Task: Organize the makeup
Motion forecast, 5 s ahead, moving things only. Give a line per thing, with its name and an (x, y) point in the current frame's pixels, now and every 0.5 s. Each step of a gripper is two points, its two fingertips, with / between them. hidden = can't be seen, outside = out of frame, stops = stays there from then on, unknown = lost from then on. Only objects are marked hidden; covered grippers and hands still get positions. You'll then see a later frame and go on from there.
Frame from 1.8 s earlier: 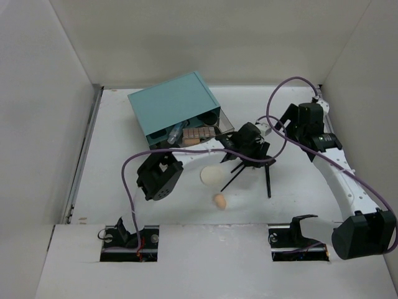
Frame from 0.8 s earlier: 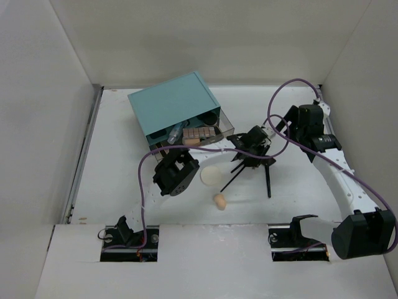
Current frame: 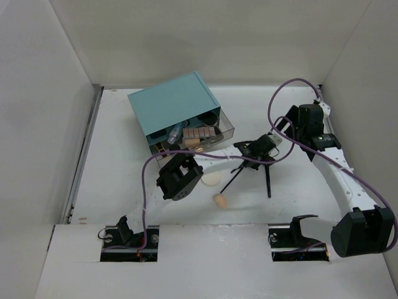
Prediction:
clear drawer with dividers and palette: (192, 140) (192, 140) (192, 140) (192, 140) (192, 140) (192, 140) (191, 137) (186, 129) (183, 123) stops
robot's left gripper: (254, 162)/(255, 163) (256, 152)/(258, 153) (209, 124)/(210, 125) (188, 123)/(207, 133) (129, 110)/(148, 104) (131, 118)/(139, 113) (137, 115)/(139, 113) stops
robot's right gripper: (279, 125)/(295, 136) (278, 121)/(294, 133) (277, 121)/(293, 132) (258, 124)/(276, 132) (223, 150)/(240, 148) (211, 159)/(223, 155) (196, 150)/(203, 148) (184, 133)/(191, 131) (180, 132)/(195, 128) (178, 142)/(194, 137) (176, 137)/(190, 133)

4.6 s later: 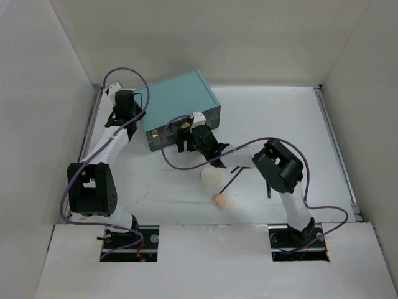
plain clear drawer with gold handle: (185, 134) (185, 134) (185, 134) (188, 140) (190, 144) (192, 148) stops
large black fan brush: (267, 175) (267, 175) (267, 175) (267, 175) (267, 175) (267, 175) (269, 175) (269, 174) (254, 163) (203, 141) (198, 143)
robot's left gripper: (138, 112)/(140, 110) (137, 112)/(140, 110) (137, 112)/(140, 110) (138, 112)/(140, 110) (138, 112)/(141, 110) (143, 116)/(164, 110) (181, 125)/(204, 127) (177, 121)/(199, 123) (166, 121)/(189, 121) (155, 125)/(179, 124) (173, 131)/(195, 134)
robot's right gripper: (177, 141)/(192, 137) (176, 138)/(190, 133) (182, 138)/(189, 135) (192, 157)/(200, 155) (195, 156)/(209, 152) (239, 159)/(255, 163) (262, 168)/(276, 174) (270, 174)/(271, 175) (252, 155)/(254, 156) (202, 139)/(205, 141) (217, 124)/(230, 134)

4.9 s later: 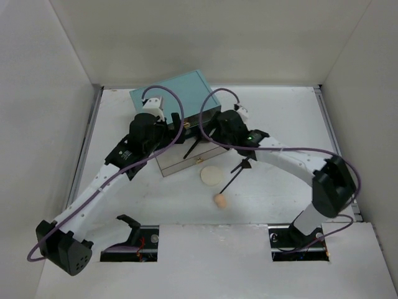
thin black fan brush: (236, 175) (236, 175) (235, 176) (234, 177) (233, 178) hidden hidden (204, 151) stops
small black round-tipped brush: (246, 159) (246, 159) hidden hidden hidden (246, 153) (246, 153) (246, 153) (247, 155) (238, 134) (196, 147)
robot's left gripper: (162, 129)/(185, 129) (222, 157)/(239, 168) (237, 169)/(244, 175) (239, 174)/(240, 175) (237, 143)/(238, 143) (196, 118)/(197, 118) (194, 128)/(207, 135) (189, 115)/(210, 126) (166, 131)/(189, 134) (160, 137)/(183, 137) (155, 146)/(177, 146)
robot's right gripper: (203, 130)/(217, 138) (281, 125)/(291, 138) (290, 135)/(300, 148) (289, 136)/(300, 148) (287, 137)/(298, 149) (265, 143)/(277, 154) (257, 142)/(268, 154) (251, 146)/(258, 155) (253, 151)/(253, 151) (246, 123)/(247, 124) (202, 132)/(208, 136)

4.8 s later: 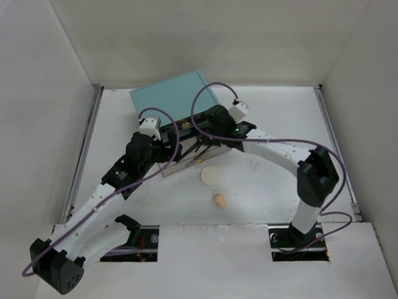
small black round-tipped brush: (195, 146) (198, 148) (200, 151) stops
peach makeup sponge: (220, 201) (220, 201) (220, 201) (220, 197) (222, 191) hidden hidden (160, 155) stops
round cream powder puff: (211, 176) hidden hidden hidden (211, 176) (211, 176) (211, 176) (211, 174) hidden hidden (194, 137)
robot's left gripper: (158, 144)/(181, 145) (167, 151)/(189, 155) (209, 180)/(228, 191) (226, 197)/(227, 197) (217, 158)/(218, 159) (175, 132)/(179, 132) (167, 129)/(187, 129) (137, 129)/(161, 123) (128, 134)/(149, 123) (136, 128)/(146, 121) (141, 121)/(143, 119)
robot's right gripper: (213, 126)/(214, 127) (205, 123)/(219, 133) (261, 126)/(278, 139) (267, 133)/(284, 145) (254, 134)/(272, 143) (216, 172)/(234, 166) (211, 175)/(226, 170) (215, 172)/(215, 172) (203, 139)/(203, 139) (192, 138)/(207, 132) (203, 178)/(210, 172)

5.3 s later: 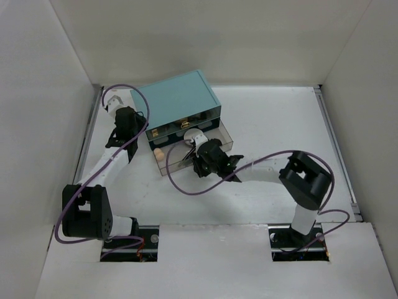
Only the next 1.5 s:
plain clear drawer with gold handle: (192, 148) (185, 133) stops
robot's left gripper: (141, 121)/(143, 119) (142, 120)/(144, 118) (142, 124)/(146, 122) (119, 132)/(139, 119)
robot's right gripper: (195, 169)/(198, 166) (184, 134)/(192, 131) (187, 135)/(202, 130) (224, 137)/(244, 137)

